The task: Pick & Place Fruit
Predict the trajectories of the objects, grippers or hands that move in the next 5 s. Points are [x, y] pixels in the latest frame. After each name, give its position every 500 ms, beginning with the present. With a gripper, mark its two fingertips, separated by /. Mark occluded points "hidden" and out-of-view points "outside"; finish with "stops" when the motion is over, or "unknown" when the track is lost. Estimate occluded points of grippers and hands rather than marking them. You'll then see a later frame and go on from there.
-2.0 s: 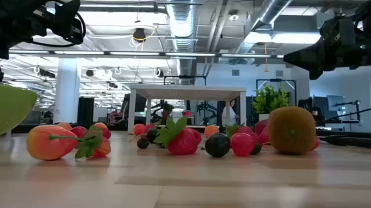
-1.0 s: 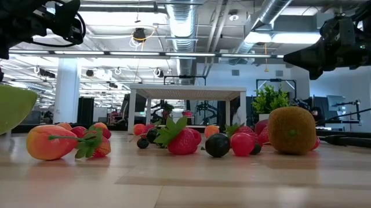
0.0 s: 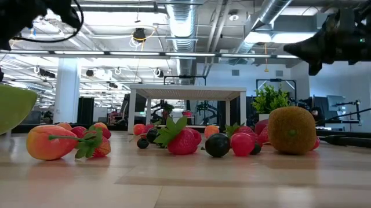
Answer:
green bowl with handles: [6, 109] [6, 109] [6, 109] [6, 109] [6, 109] [6, 109] [6, 109] [6, 109] [9, 108] [19, 94] [72, 34]
robot's left gripper: outside outside outside outside [91, 39]/[82, 23] [56, 76]/[38, 63] [46, 89]/[23, 79] [43, 104]/[17, 97] [34, 105]/[27, 103] [30, 102]/[29, 102] [102, 47]/[102, 47]
robot's right gripper: [283, 47]/[283, 48] [297, 6]/[297, 7] [292, 15]/[291, 16] [280, 9]/[280, 10] [249, 32]/[249, 32] [242, 39]/[242, 39] [242, 39]/[242, 39] [242, 41]/[242, 41] [241, 43]/[241, 43] stops

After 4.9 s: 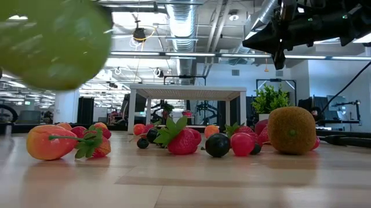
green bowl with handles: [51, 40] [154, 6] [180, 18] [174, 58] [170, 69] [170, 71] [169, 73] [170, 74] stops
robot's left gripper: [82, 63]/[82, 63] [152, 23]/[152, 23] [166, 34]/[166, 34] [158, 66]/[158, 66] [155, 74]/[155, 74] [153, 76]/[153, 76] [153, 76]/[154, 75] [153, 76]/[157, 73] [147, 45]/[152, 40] outside outside
robot's right gripper: [242, 44]/[242, 44] [242, 45]/[242, 45] [242, 47]/[242, 47] [242, 50]/[242, 50] [243, 54]/[243, 54] [243, 54]/[243, 54] [243, 53]/[243, 54] [243, 54]/[243, 54] [238, 34]/[238, 34] [220, 9]/[221, 13] [192, 38]/[192, 39]

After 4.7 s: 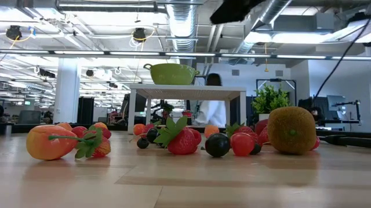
green bowl with handles: [172, 74] [172, 74] [172, 74] [173, 74] [175, 74] [186, 75] [200, 73] [212, 72] [213, 73] stops
robot's right gripper: [209, 21]/[210, 25] [184, 51]/[184, 51] [178, 65]/[178, 64] [176, 59]/[176, 58] [179, 74]/[179, 73] [185, 80]/[185, 80] [202, 70]/[202, 70] [214, 72]/[214, 72] [217, 73]/[217, 73] [215, 78]/[215, 78] [217, 77]/[216, 77]

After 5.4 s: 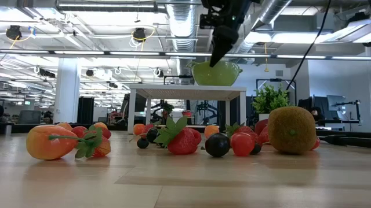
robot's left gripper: outside outside outside outside [151, 15]/[152, 5] [161, 22]/[161, 10] [161, 29]/[161, 18] [161, 33]/[162, 23] stops
robot's right gripper: [210, 65]/[210, 65] [218, 21]/[217, 24] outside outside outside outside [265, 43]/[261, 45] [261, 69]/[259, 72] [253, 76]/[248, 83] [257, 91]/[255, 97] [248, 86]/[247, 93]

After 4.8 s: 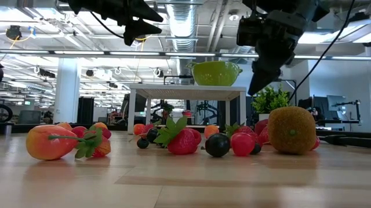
red strawberry: [268, 135] [268, 135] [268, 135] [268, 135] [268, 135] [254, 119] [235, 99] [210, 50] [210, 55] hidden hidden
robot's right gripper: [250, 87]/[248, 94] [250, 90]/[249, 97] [274, 116]/[274, 121] [281, 130]/[282, 132] [279, 129]/[279, 131] [280, 130]/[280, 130] [251, 104]/[251, 104] [215, 44]/[215, 44] [218, 56]/[218, 56] [219, 71]/[219, 71] [221, 74]/[222, 74]

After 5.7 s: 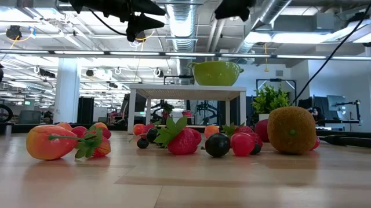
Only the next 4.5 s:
robot's left gripper: [164, 25]/[165, 15] [164, 25]/[165, 15] [165, 24]/[166, 14] [165, 23]/[166, 13] [165, 22]/[166, 12] [166, 21]/[166, 11] [166, 20]/[167, 10] stops
robot's right gripper: [215, 15]/[216, 18] [233, 47]/[234, 49] [224, 97]/[228, 96] [214, 118]/[227, 118] [212, 128]/[224, 126] [208, 120]/[219, 118] [217, 125]/[228, 122] [220, 131]/[230, 129] [225, 132]/[225, 132] [225, 132]/[225, 132]

